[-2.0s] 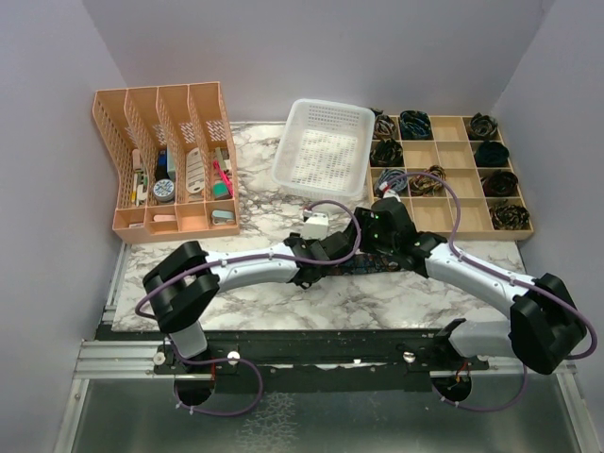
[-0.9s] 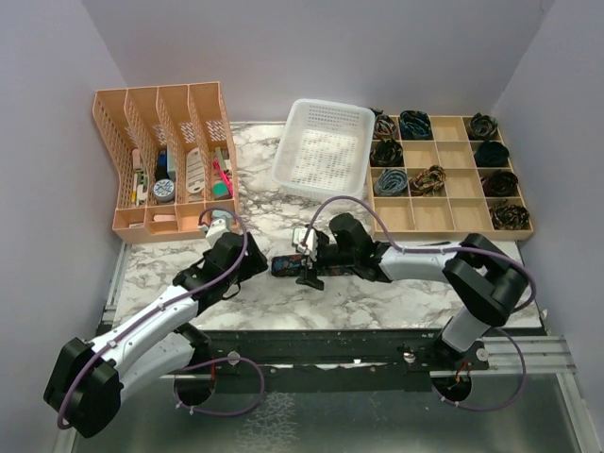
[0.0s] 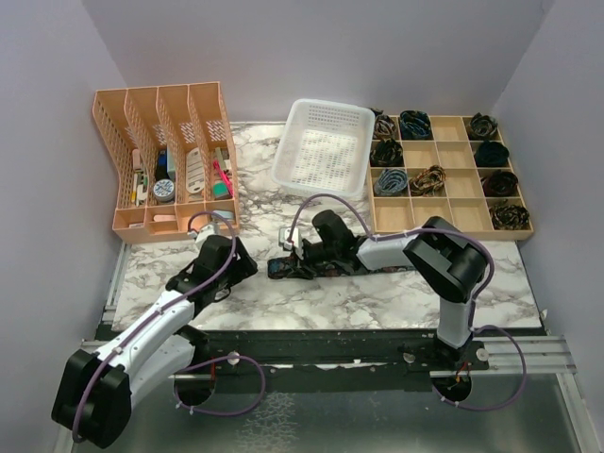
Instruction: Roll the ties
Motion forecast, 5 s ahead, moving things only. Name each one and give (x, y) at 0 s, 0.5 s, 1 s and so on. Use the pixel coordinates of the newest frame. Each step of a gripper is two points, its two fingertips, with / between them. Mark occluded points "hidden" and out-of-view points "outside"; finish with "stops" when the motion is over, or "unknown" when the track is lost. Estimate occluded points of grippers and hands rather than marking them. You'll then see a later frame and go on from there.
dark floral tie: (357, 265) (343, 265) stops
robot's left gripper: (231, 275)/(255, 263) (225, 273)/(248, 259) (222, 272)/(244, 257) (228, 273)/(249, 258) (226, 273)/(249, 257) (226, 272)/(249, 256) (231, 274)/(254, 259) (239, 274)/(259, 262) (242, 273)/(261, 263) (243, 274)/(263, 265) (251, 273)/(268, 267)
robot's right gripper: (286, 277)/(286, 266) (268, 288)/(269, 264) (274, 275)/(282, 243) (288, 261)/(312, 250) (278, 257)/(302, 257) (274, 267)/(292, 268) (275, 269)/(287, 269) (277, 271)/(292, 271) (275, 266)/(289, 266) (283, 268)/(294, 267) (283, 267)/(294, 266)

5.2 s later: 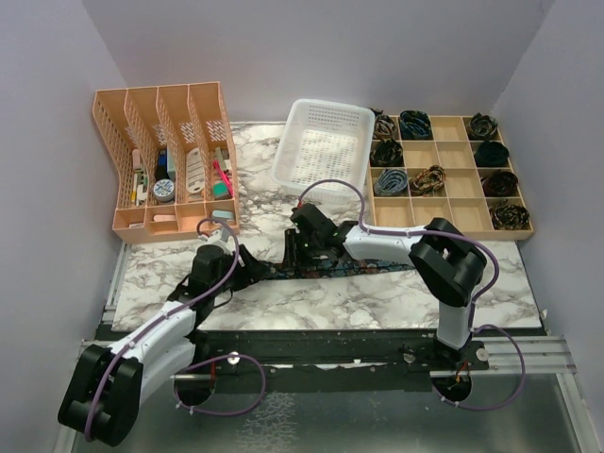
dark floral tie: (345, 265) (345, 265) (345, 265) (344, 263) (342, 262) (348, 261) (363, 259) (375, 259) (376, 259) (358, 260) (347, 260)
robot's left gripper: (254, 273)/(269, 268) (260, 273)/(267, 270) (260, 271)/(263, 270) (253, 264)/(256, 263) (253, 260)/(257, 259) (258, 257)/(261, 256) (273, 256)/(276, 256) (291, 259)/(294, 260) (298, 259)/(317, 263) (280, 246)/(307, 246) (247, 261)/(277, 255)
robot's right gripper: (284, 267)/(294, 266) (285, 267)/(294, 266) (280, 266)/(294, 265) (286, 255)/(302, 253) (299, 252)/(316, 250) (325, 244)/(341, 246) (347, 230)/(364, 236) (356, 228)/(372, 235) (355, 230)/(373, 237) (332, 235)/(351, 239) (311, 248)/(330, 248)

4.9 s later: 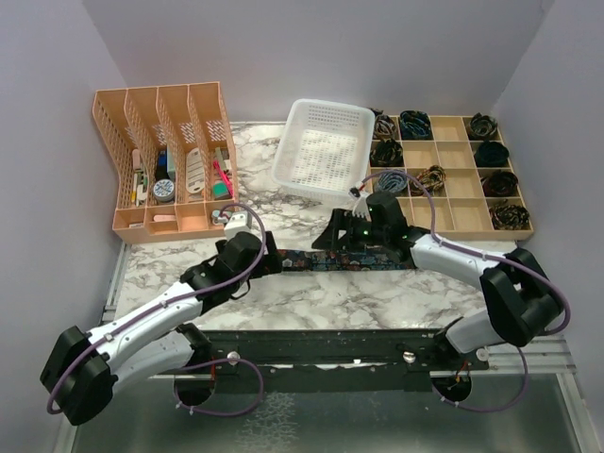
dark floral tie: (347, 260) (347, 260) (347, 260) (347, 260) (347, 260) (347, 260) (347, 260) (339, 265) (332, 271) stops
robot's left gripper: (250, 261)/(280, 256) (250, 263)/(277, 254) (248, 265)/(275, 255) (247, 265)/(274, 255) (233, 266)/(258, 251) (232, 267)/(256, 252) (232, 266)/(256, 251) (232, 270)/(256, 254) (228, 269)/(251, 253) stops
robot's right gripper: (313, 245)/(332, 246) (302, 255)/(321, 256) (304, 254)/(317, 255) (304, 251)/(323, 245) (295, 269)/(302, 239) (288, 272)/(290, 240) (284, 273)/(285, 250) (281, 276)/(281, 263) (271, 295)/(271, 274) (269, 289)/(270, 256) (281, 266)/(299, 239)

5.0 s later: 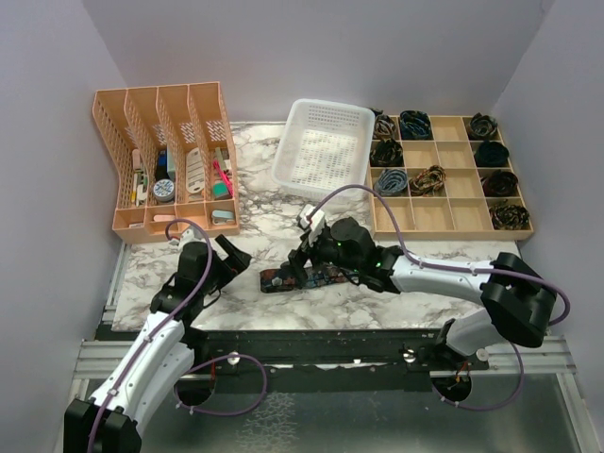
robot's left gripper: (226, 273)/(248, 255) (225, 272)/(247, 255) (226, 273)/(248, 255) (229, 276)/(251, 260) (234, 277)/(255, 261) (240, 276)/(261, 262) (251, 278)/(270, 267) (258, 280)/(275, 272) (245, 274)/(264, 263) (227, 276)/(248, 259) (224, 273)/(246, 256)
robot's right gripper: (281, 266)/(299, 239) (288, 270)/(312, 257) (292, 275)/(312, 271) (291, 275)/(311, 272) (291, 275)/(311, 272) (292, 275)/(312, 272) (297, 275)/(316, 271) (297, 274)/(315, 271) (283, 278)/(300, 254) (279, 294)/(277, 261) (276, 297)/(273, 272)

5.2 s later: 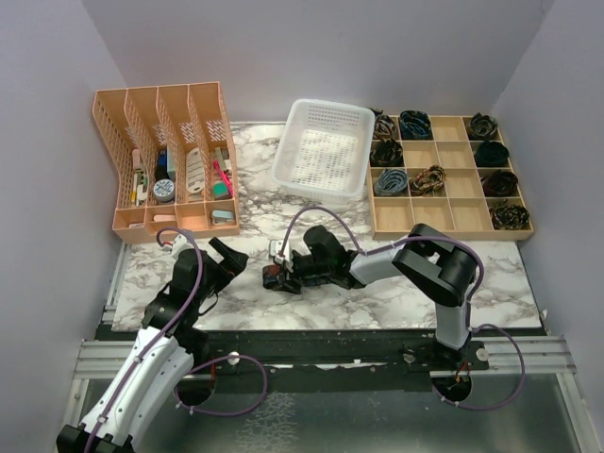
robot's left gripper: (224, 273)/(246, 255) (224, 274)/(246, 256) (225, 274)/(246, 256) (227, 273)/(249, 256) (235, 274)/(257, 258) (242, 276)/(265, 264) (249, 274)/(271, 264) (255, 273)/(276, 264) (260, 274)/(279, 267) (265, 272)/(280, 265) (270, 272)/(282, 267)
robot's right gripper: (272, 289)/(272, 271) (270, 278)/(272, 264) (271, 285)/(272, 267) (272, 267)/(280, 238) (290, 260)/(315, 244) (293, 267)/(310, 266) (293, 270)/(305, 270) (298, 268)/(306, 267) stops

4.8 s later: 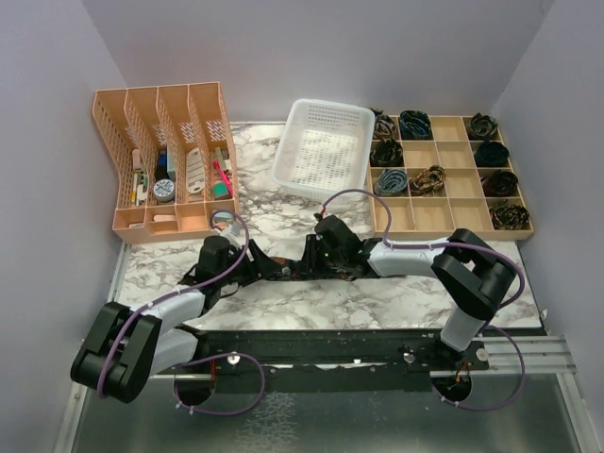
dark floral tie: (330, 270) (332, 269) (333, 269) (335, 266) (341, 265) (349, 265) (363, 265) (375, 265) (383, 265) (370, 263) (362, 261)
robot's left gripper: (268, 271)/(281, 265) (273, 273)/(283, 268) (274, 272)/(280, 270) (271, 265)/(276, 264) (277, 262)/(283, 261) (285, 260)/(291, 260) (301, 258)/(306, 259) (316, 258)/(321, 258) (326, 261)/(342, 264) (326, 248)/(356, 252) (266, 258)/(296, 253)
robot's right gripper: (299, 269)/(305, 269) (298, 270)/(305, 269) (298, 268)/(311, 267) (310, 254)/(325, 253) (323, 257)/(337, 256) (335, 256)/(345, 257) (344, 256)/(352, 257) (348, 252)/(354, 255) (366, 245)/(377, 250) (364, 245)/(380, 250) (341, 238)/(361, 240)

